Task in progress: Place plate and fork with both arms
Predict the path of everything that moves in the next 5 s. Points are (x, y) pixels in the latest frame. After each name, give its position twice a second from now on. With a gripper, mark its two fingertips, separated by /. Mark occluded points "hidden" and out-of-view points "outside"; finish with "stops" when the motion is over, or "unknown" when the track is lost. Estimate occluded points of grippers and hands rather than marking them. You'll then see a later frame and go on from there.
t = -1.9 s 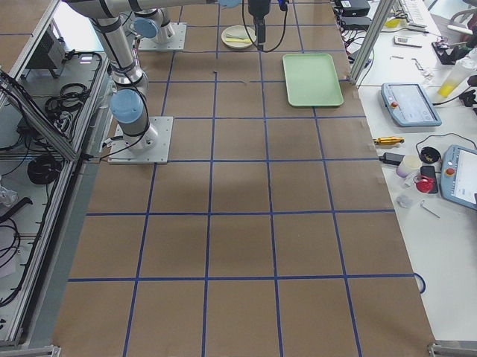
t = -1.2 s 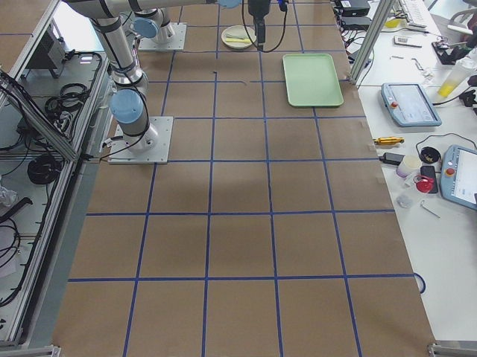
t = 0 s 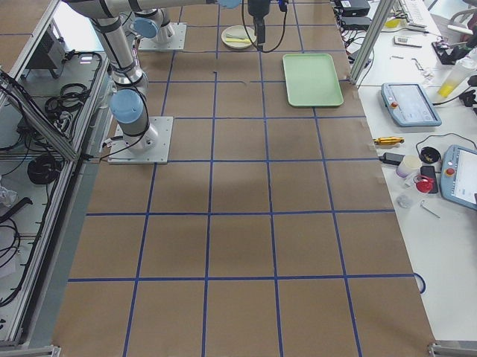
robot's left gripper: outside outside outside (244, 3)/(243, 12) (240, 15)/(239, 23) (237, 21)/(237, 26) stops

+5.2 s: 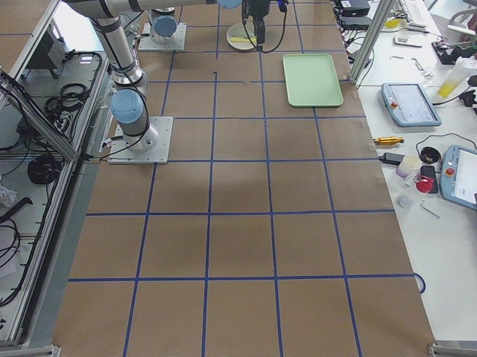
cream round plate: (244, 36) (253, 32) (267, 33) (285, 41) (300, 51) (304, 62) (309, 72) (310, 76) stops
yellow plastic fork: (244, 39) (253, 36) (267, 38) (284, 45) (299, 55) (303, 66) (307, 76) (309, 80) stops
pale green spoon: (243, 35) (251, 31) (265, 33) (282, 41) (296, 51) (300, 61) (304, 72) (306, 75) stops
robot's left gripper: (242, 22)/(242, 22) (250, 18)/(250, 18) (262, 20)/(262, 20) (281, 29)/(281, 29) (295, 40)/(296, 40) (302, 51)/(302, 51) (303, 60)/(303, 60) (304, 63)/(305, 63) (303, 55)/(306, 58) (281, 29)/(284, 36) (261, 2)/(262, 12)

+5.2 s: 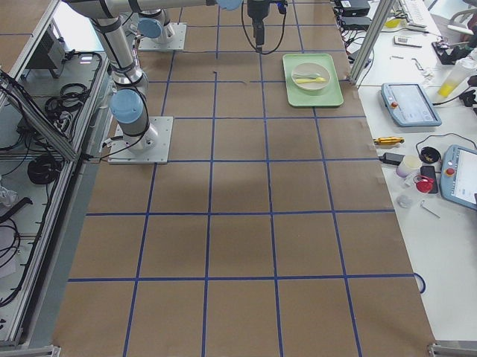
robot's left gripper: outside/(258, 2) outside stops
robot's right gripper: (257, 38)/(259, 52) (257, 38)/(259, 52) (258, 39)/(261, 53) (278, 52)/(282, 65) (298, 60)/(302, 73) (303, 63)/(306, 76) (304, 69)/(306, 82) (306, 72)/(306, 84) (306, 75)/(307, 84) (305, 77)/(305, 84) (303, 78)/(304, 84)

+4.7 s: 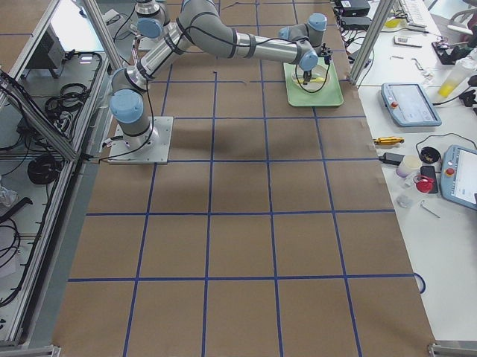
yellow plastic fork: (310, 80) (309, 79) (309, 78) (308, 77) (310, 84) (312, 91) (314, 98) stops
robot's right gripper: (304, 77)/(304, 84) (303, 79)/(303, 84) (303, 81)/(303, 84) (303, 77)/(303, 80) (305, 79)/(305, 82) (309, 92)/(310, 95) (307, 97)/(308, 100) (306, 96)/(307, 101) (302, 83)/(305, 96) (288, 67)/(292, 80) (269, 52)/(271, 66)

